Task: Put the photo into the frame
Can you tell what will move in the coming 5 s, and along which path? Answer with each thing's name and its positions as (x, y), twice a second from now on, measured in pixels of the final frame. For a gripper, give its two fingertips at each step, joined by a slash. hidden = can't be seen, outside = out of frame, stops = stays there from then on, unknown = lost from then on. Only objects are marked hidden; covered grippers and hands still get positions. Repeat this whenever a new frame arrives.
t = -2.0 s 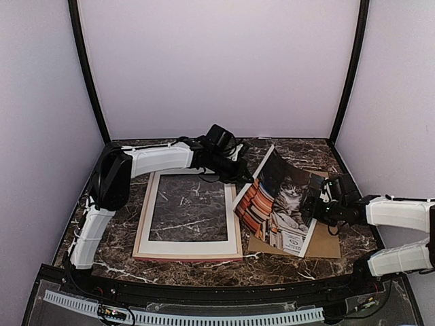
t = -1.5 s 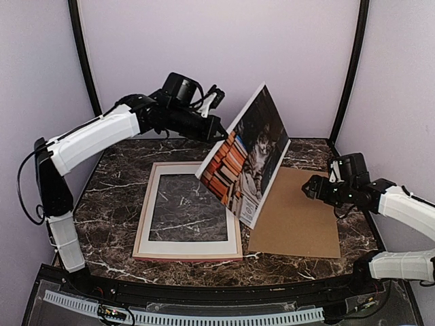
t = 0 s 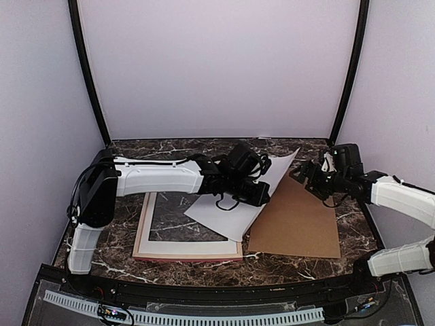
cat photo print: (242, 196) (242, 198) (243, 199) (246, 201) (244, 198) (229, 184) (195, 174) (186, 190) (186, 203) (188, 206) (190, 206)
robot's left gripper: (268, 201)/(269, 201) (273, 211)/(273, 211) (275, 209)/(279, 210) (269, 216)/(281, 219) (211, 178)/(226, 181) (155, 163)/(175, 163) (103, 154)/(125, 147) (93, 155)/(115, 148) (101, 161)/(123, 154) (107, 162)/(129, 155) (109, 164)/(131, 156)
robot's right gripper: (290, 174)/(305, 187) (277, 183)/(291, 194) (277, 190)/(284, 195) (282, 197)/(282, 197) (279, 187)/(280, 187) (253, 164)/(253, 164) (205, 137)/(205, 137) (202, 171)/(202, 171) (217, 187)/(217, 187) (221, 191)/(221, 191) (221, 191)/(223, 192)

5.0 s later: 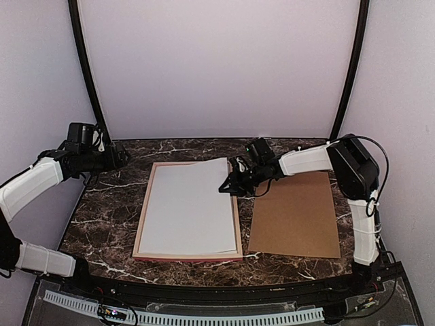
brown backing board: (294, 210) (294, 210) (294, 210) (294, 210) (294, 210) (294, 210) (294, 210) (294, 210) (292, 209) (289, 209) (290, 199)
robot's left gripper: (109, 165)/(131, 157) (113, 166)/(135, 159) (125, 175)/(147, 170) (137, 180)/(159, 177) (169, 179)/(192, 182) (220, 189)/(242, 197) (247, 197)/(269, 207) (247, 199)/(270, 207) (251, 200)/(274, 206) (249, 202)/(272, 205) (249, 202)/(272, 204)
robot's right gripper: (220, 190)/(224, 193) (220, 190)/(227, 194) (223, 187)/(233, 191) (248, 180)/(262, 181) (301, 182)/(323, 187) (324, 199)/(345, 209) (323, 202)/(341, 213) (322, 202)/(340, 213) (319, 200)/(334, 211) (320, 196)/(331, 207) (316, 175)/(321, 184)

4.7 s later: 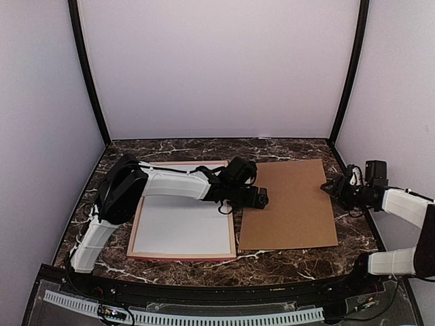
brown backing board: (287, 204) (294, 194) (296, 188) (289, 185) (278, 184) (266, 184) (254, 188) (258, 199) (250, 205) (223, 196) (183, 174)
robot's left gripper: (245, 201)/(269, 203) (252, 203)/(274, 203) (255, 209)/(277, 210) (258, 173)/(281, 173) (250, 154)/(272, 151) (247, 142)/(267, 136) (246, 144)/(261, 139) (249, 161)/(252, 160) (244, 167)/(245, 166) (197, 160)/(197, 159) (144, 142)/(144, 141)
robot's right gripper: (321, 186)/(329, 197) (315, 168)/(319, 177) (307, 151)/(312, 161) (291, 149)/(297, 159) (273, 152)/(280, 162) (263, 153)/(270, 163) (263, 152)/(270, 161) (265, 167)/(275, 176) (284, 166)/(294, 175) (286, 169)/(297, 178) (281, 173)/(292, 182)

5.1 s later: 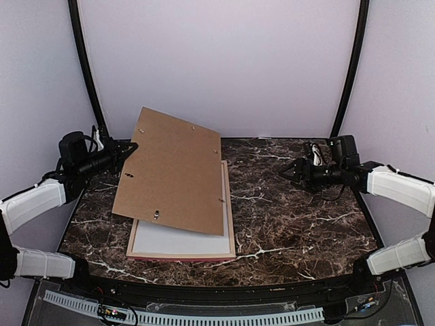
brown backing board: (172, 170) (173, 190) (176, 193) (179, 195) (180, 197) (182, 199) (185, 202) (186, 206) stops
robot's left gripper: (137, 146)/(138, 146) (139, 166)/(139, 165) (142, 171)/(143, 170) (145, 172)/(145, 172) (146, 175)/(146, 175) (147, 179)/(147, 178) (150, 185)/(151, 181) (150, 195)/(155, 183) (152, 200)/(162, 187) (152, 202)/(167, 189) (151, 202)/(168, 190)
robot's right gripper: (280, 174)/(291, 183) (277, 177)/(289, 186) (277, 179)/(288, 188) (276, 180)/(288, 188) (276, 181)/(288, 189) (276, 182)/(288, 190) (276, 182)/(287, 190) (275, 184)/(287, 192) (275, 185)/(287, 194) (274, 187)/(286, 195) (273, 190)/(285, 198)

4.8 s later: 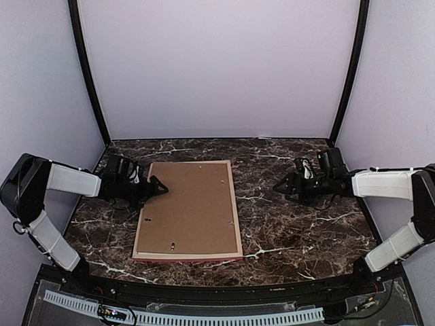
wooden picture frame: (189, 209) (189, 209) (189, 209) (189, 209) (196, 210) (205, 212) (222, 218) (233, 222) stops
brown backing board: (189, 207) (189, 207) (189, 208) (189, 208) (196, 209) (205, 211) (222, 217) (233, 221) stops
robot's left gripper: (152, 202)/(167, 190) (150, 202)/(168, 191) (146, 200)/(165, 191) (138, 197)/(160, 191) (140, 197)/(162, 192) (151, 200)/(170, 196) (179, 209)/(199, 208) (182, 196)/(205, 197) (183, 192)/(204, 195) (186, 193)/(202, 195) (188, 195)/(202, 197)
robot's right gripper: (273, 189)/(285, 197) (273, 189)/(284, 197) (272, 190)/(284, 198) (271, 192)/(284, 200) (253, 200)/(268, 205) (234, 209)/(250, 211) (260, 221)/(277, 222) (269, 207)/(288, 209) (265, 201)/(283, 203) stops

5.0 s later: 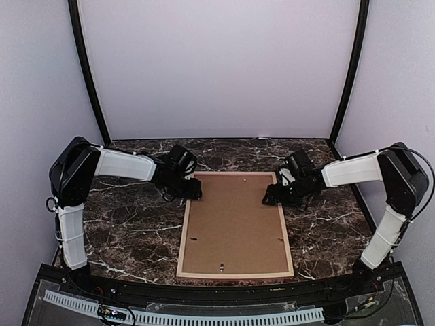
robot's left gripper: (188, 195)/(202, 196) (187, 198)/(201, 199) (185, 196)/(202, 198) (186, 196)/(199, 198) (187, 197)/(196, 198) (187, 197)/(195, 198) (186, 197)/(195, 197) (184, 197)/(193, 196) (184, 197)/(191, 196) stops

